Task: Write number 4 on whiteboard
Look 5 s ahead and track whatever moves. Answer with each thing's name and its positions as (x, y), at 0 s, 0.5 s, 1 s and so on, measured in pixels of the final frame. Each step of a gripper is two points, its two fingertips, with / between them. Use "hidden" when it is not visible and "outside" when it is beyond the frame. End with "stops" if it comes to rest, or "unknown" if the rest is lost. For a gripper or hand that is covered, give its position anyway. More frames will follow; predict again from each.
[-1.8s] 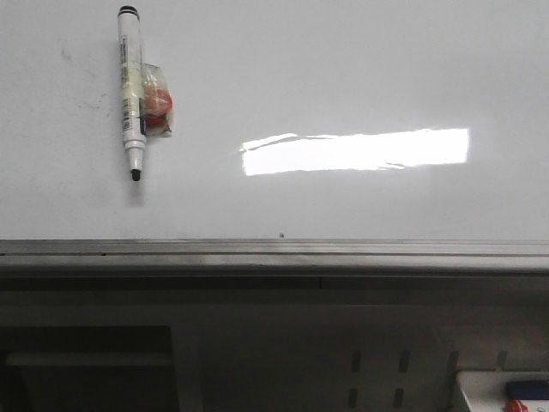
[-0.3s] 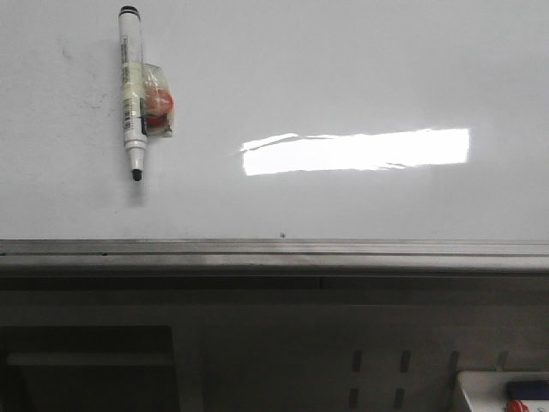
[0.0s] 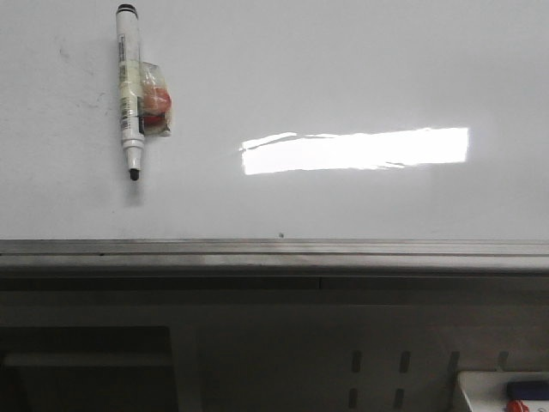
white marker with taped red magnet: (132, 94) (132, 94) (132, 94) (132, 94) (136, 91) (167, 80) (193, 85) (213, 84) (212, 71) (209, 64) (203, 62)
left gripper: outside outside outside (135, 82)/(78, 114) (147, 128)/(109, 138) (160, 152)/(130, 135) (153, 173)/(134, 135) (145, 179)/(141, 126) (152, 167)/(147, 113) (154, 151)/(148, 91) (144, 108)/(137, 24)
right gripper: outside outside outside outside outside outside outside outside outside (192, 78)/(213, 68) (189, 58)/(213, 58)

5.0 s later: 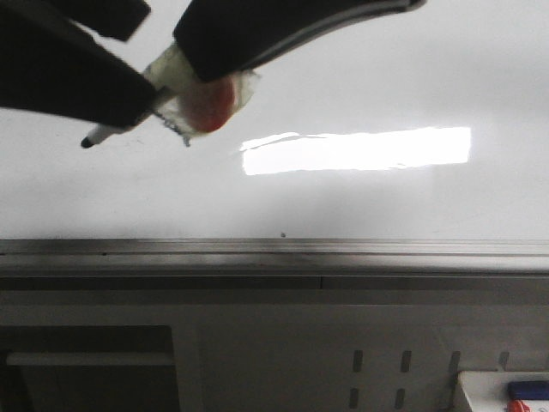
white marker with taped red magnet: (203, 62) (366, 27) (353, 33) (348, 42) (315, 78) (311, 110) (396, 89) hidden (371, 3) (365, 34) (358, 127)
right gripper: (189, 58)/(213, 58) (385, 21)/(388, 7) (356, 30)/(367, 22) (349, 40)/(361, 31) (314, 78)/(326, 67) (309, 110)/(322, 98) (399, 85)/(410, 74) outside (386, 0)/(396, 0) (368, 27)/(379, 19) (359, 124)/(371, 111)

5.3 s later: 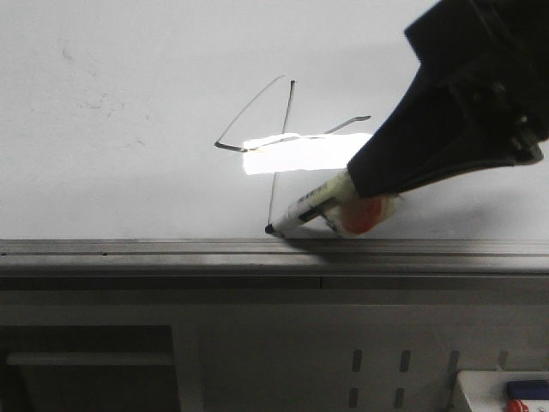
white marker with taped red magnet: (353, 183) (287, 0) hidden hidden hidden hidden hidden (151, 70) (159, 81) (141, 94) (141, 94)
left gripper: outside outside outside outside outside outside outside (160, 89)/(124, 91) (169, 99)/(133, 102) (184, 112)/(130, 118) (185, 91)/(103, 106)

